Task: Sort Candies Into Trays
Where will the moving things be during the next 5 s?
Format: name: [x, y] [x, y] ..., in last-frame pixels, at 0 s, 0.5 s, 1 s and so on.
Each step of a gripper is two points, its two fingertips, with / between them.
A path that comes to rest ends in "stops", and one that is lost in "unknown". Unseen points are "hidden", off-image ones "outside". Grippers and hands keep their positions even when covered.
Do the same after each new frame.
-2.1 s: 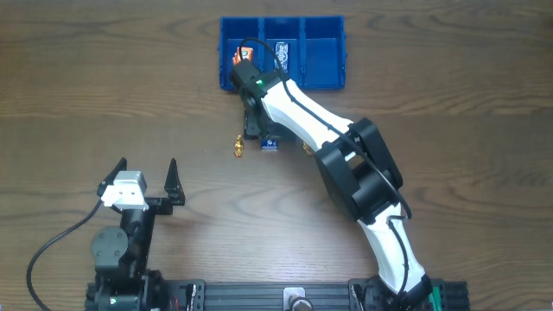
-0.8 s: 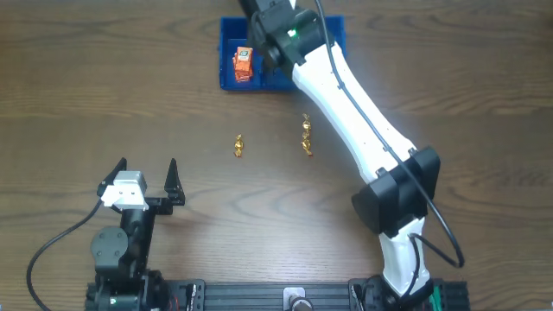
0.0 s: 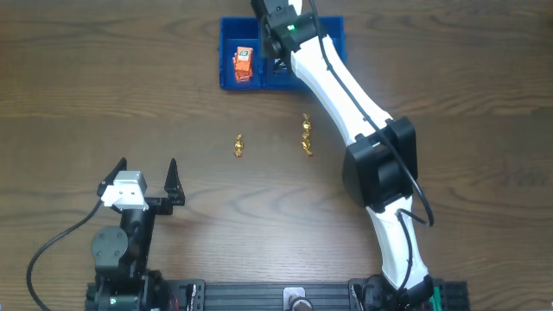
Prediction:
blue and white gum pack: [282, 57] [281, 58] [281, 61] [284, 68] stops
robot's right gripper: [280, 39]/[295, 40] [277, 40]/[292, 41] [271, 42]/[295, 43] [266, 47]/[302, 46] [250, 85]/[289, 82] [215, 131]/[254, 126] [222, 144]/[257, 141] [226, 145]/[257, 143] [232, 146]/[253, 145] [239, 145]/[246, 145] [242, 146]/[248, 146]

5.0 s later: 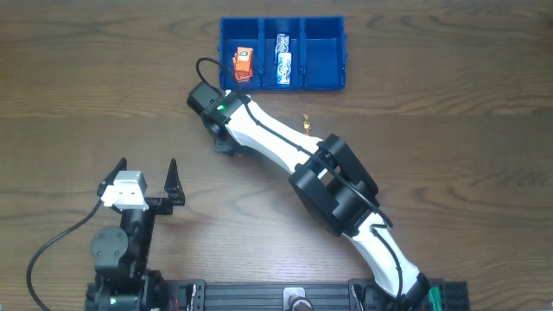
gold wrapped candy: [239, 145] hidden hidden hidden [310, 63] hidden hidden [310, 63] stops
robot's right gripper: [242, 146]/[248, 146] [292, 63]/[299, 64] [330, 36]/[336, 37] [324, 45]/[332, 46] [309, 48]/[349, 50] [283, 107]/[323, 104] [282, 147]/[321, 145] [284, 150]/[318, 149] [290, 149]/[317, 149] [296, 148]/[313, 148] [300, 148]/[309, 148]

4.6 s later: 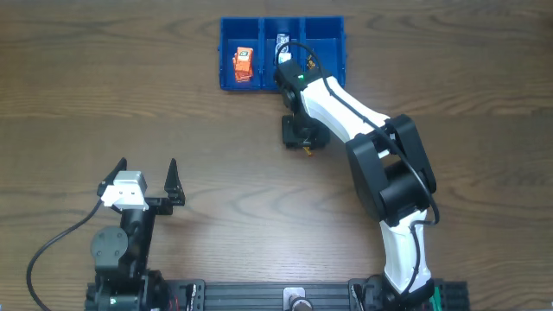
gold wrapped candy: [307, 145] [305, 145] hidden hidden hidden hidden hidden hidden [331, 53] stops
robot's right gripper: [298, 148]/[311, 148] [301, 148]/[308, 148] [300, 142]/[306, 143] [308, 25]/[317, 25] [327, 41]/[335, 42] [314, 49]/[344, 51] [310, 65]/[350, 66] [284, 104]/[325, 101] [288, 122]/[323, 121] [295, 126]/[321, 126] [300, 126]/[313, 126]

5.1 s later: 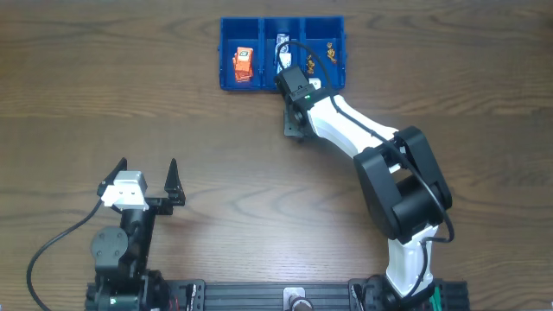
robot's right gripper: [303, 126]/[311, 126] [304, 125]/[311, 126] [323, 25]/[331, 26] [323, 52]/[330, 52] [307, 52]/[346, 53] [308, 61]/[349, 60] [371, 47]/[422, 52] [418, 111]/[475, 122] [390, 150]/[440, 150] [373, 157]/[419, 152] [388, 155]/[435, 154]

